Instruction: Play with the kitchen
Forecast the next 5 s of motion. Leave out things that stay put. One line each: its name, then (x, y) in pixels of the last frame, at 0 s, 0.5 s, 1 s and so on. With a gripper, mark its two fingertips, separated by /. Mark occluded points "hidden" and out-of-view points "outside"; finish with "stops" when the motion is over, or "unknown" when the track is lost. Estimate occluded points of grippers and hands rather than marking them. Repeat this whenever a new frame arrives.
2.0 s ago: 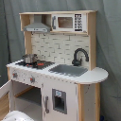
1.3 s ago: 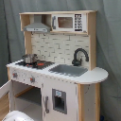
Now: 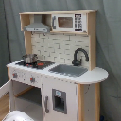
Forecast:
gripper: outside outside outside outside outside/(3, 80) (1, 77)/(8, 82) (6, 79)/(14, 83) (11, 79)/(19, 83) (14, 78)/(22, 82) (17, 77)/(25, 81) (20, 77)/(29, 80)

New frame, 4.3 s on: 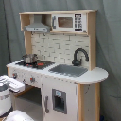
gripper: (16, 77)/(24, 81) (19, 77)/(28, 80) (22, 78)/(31, 81) (26, 78)/(34, 81) (28, 78)/(36, 81) (29, 77)/(37, 80) (32, 79)/(32, 79) stops

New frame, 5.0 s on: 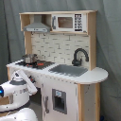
gripper: (33, 79)/(33, 79) (33, 79)/(33, 79) (33, 79)/(33, 79) (33, 79)/(33, 79) (31, 74)/(34, 84) (24, 74)/(28, 84) (20, 74)/(24, 84) (17, 74)/(22, 84) (17, 72)/(21, 83) (14, 68)/(19, 79) (16, 63)/(20, 74)

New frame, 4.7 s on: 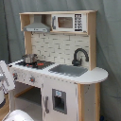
gripper: (12, 66)/(17, 77) (16, 62)/(21, 73) (18, 58)/(23, 69) (19, 54)/(24, 65) (18, 49)/(24, 60) (18, 45)/(24, 55) (17, 41)/(24, 50) (15, 36)/(23, 44) (15, 32)/(23, 39) (16, 31)/(25, 37) (18, 32)/(27, 37)

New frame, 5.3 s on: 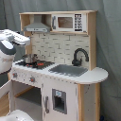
gripper: (20, 33)/(30, 37) (26, 32)/(35, 35) (31, 30)/(41, 32) (35, 27)/(45, 29) (39, 26)/(48, 27) (42, 26)/(52, 26) (47, 28)/(57, 28) (50, 27)/(59, 27) stops

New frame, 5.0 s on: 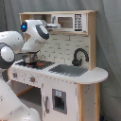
white toy microwave door: (69, 23) (69, 23) (69, 23) (68, 23) (68, 23) (67, 23) (67, 23) stops
gripper: (50, 27)/(59, 27) (52, 27)/(60, 27) (56, 27)/(56, 27) (54, 26)/(54, 26) (53, 27)/(53, 27) (52, 27)/(52, 27) (51, 27)/(51, 27) (50, 27)/(50, 27) (49, 26)/(49, 26) (42, 24)/(52, 25) (40, 16)/(50, 16)

